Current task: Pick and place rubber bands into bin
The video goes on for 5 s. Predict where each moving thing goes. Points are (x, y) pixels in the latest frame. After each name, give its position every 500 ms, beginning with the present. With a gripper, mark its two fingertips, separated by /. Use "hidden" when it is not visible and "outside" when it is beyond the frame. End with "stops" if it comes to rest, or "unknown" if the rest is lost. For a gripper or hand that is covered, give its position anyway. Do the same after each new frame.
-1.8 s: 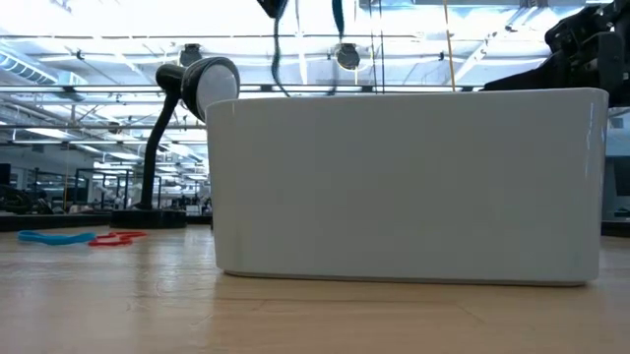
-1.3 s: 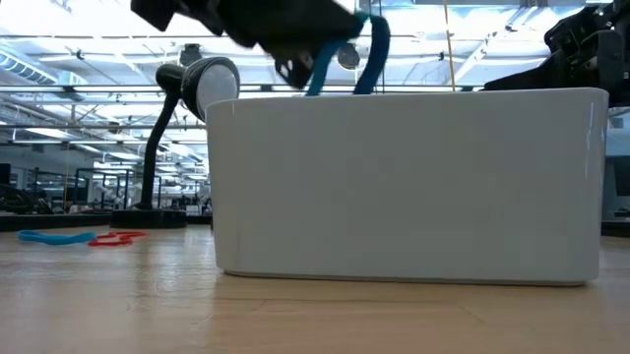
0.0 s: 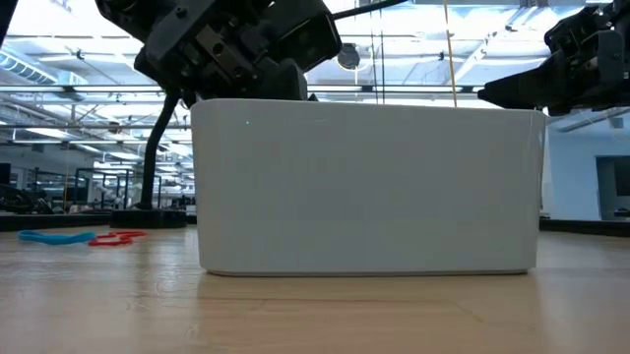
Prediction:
robot's left gripper: (354, 174)/(353, 172) (359, 180)/(350, 166) (361, 183)/(348, 163) (365, 129)/(352, 97) outside (288, 74)/(293, 66) (282, 128)/(287, 126) (279, 192)/(285, 194) (276, 226)/(281, 231) (279, 231)/(282, 234) (283, 229)/(283, 229)

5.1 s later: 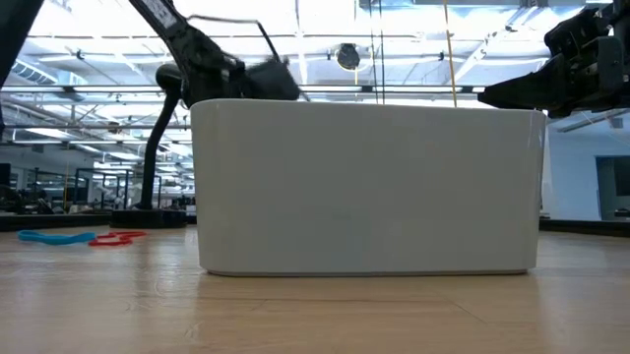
black rubber band: hidden hidden (268, 16) (285, 10) (314, 49) (344, 88) hidden hidden hidden hidden hidden
robot's left gripper: (282, 220)/(282, 220) (296, 97)/(296, 97) outside outside outside (373, 30)/(373, 27) (379, 150)/(379, 149) (381, 157)/(380, 151) (371, 82)/(369, 73) outside (221, 53)/(215, 46)

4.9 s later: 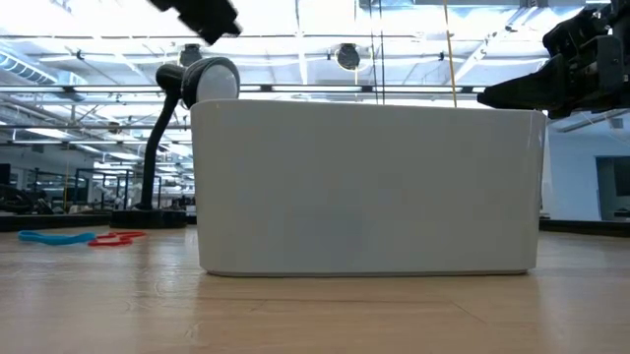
blue rubber band: (56, 237) (56, 237) (56, 237) (56, 237) (56, 237) (56, 237) (56, 237) (58, 238) (74, 229) (125, 120) hidden
robot's left gripper: (244, 31)/(238, 24) (185, 84)/(180, 77) (148, 126)/(139, 118) (125, 127)/(104, 107) (89, 171)/(70, 166) (67, 223)/(43, 224) (69, 244)/(46, 247) (64, 257)/(44, 262) (79, 249)/(78, 249) (144, 114)/(144, 113) outside

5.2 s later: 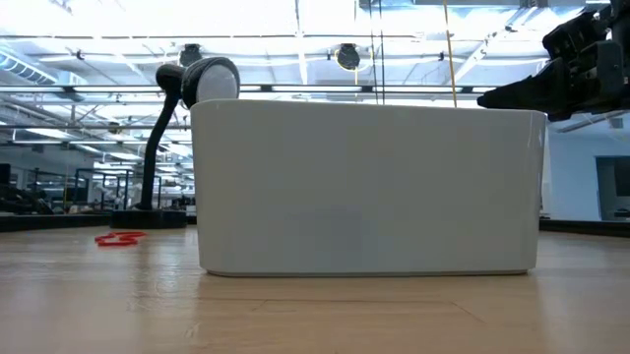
robot's left gripper: outside outside (330, 11)/(330, 9) (338, 119)/(338, 118) (335, 168)/(334, 167) (336, 169)/(334, 165) (338, 172)/(332, 160) (340, 47)/(334, 17) outside (222, 74)/(216, 62) (164, 154)/(153, 149)

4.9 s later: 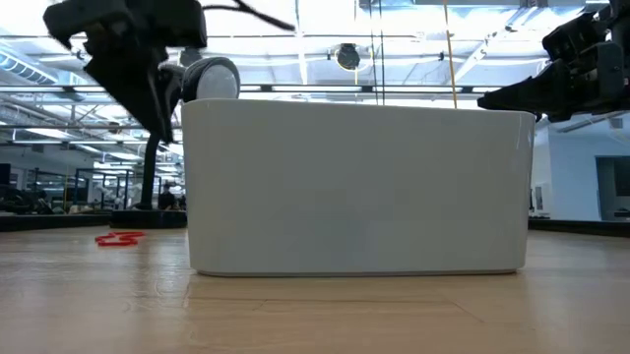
red rubber band: (120, 239) (120, 239) (120, 239) (120, 239) (131, 211) (147, 163) (170, 56) (250, 20) (331, 39) hidden hidden
robot's left gripper: (172, 142)/(163, 137) (138, 205)/(126, 204) (117, 243)/(104, 247) (117, 249)/(113, 251) (124, 239)/(124, 239) (170, 104)/(170, 103) outside outside outside (319, 107)/(319, 106) (316, 150)/(315, 145)

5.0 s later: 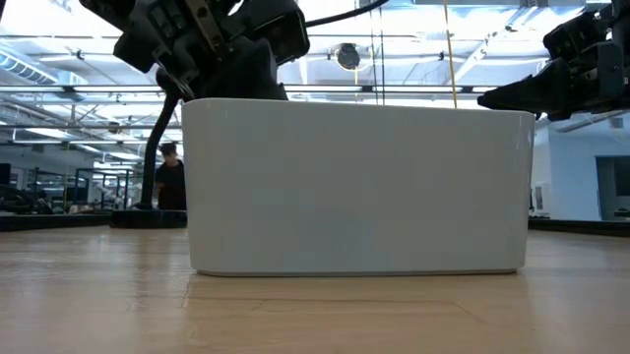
robot's left gripper: (316, 150)/(315, 145) (315, 151)/(306, 130) outside outside (165, 26)/(149, 7) (149, 61)/(134, 45) (150, 86)/(137, 71) (153, 92)/(141, 80) (153, 92)/(141, 80) (154, 90)/(142, 77) (154, 87)/(142, 74)

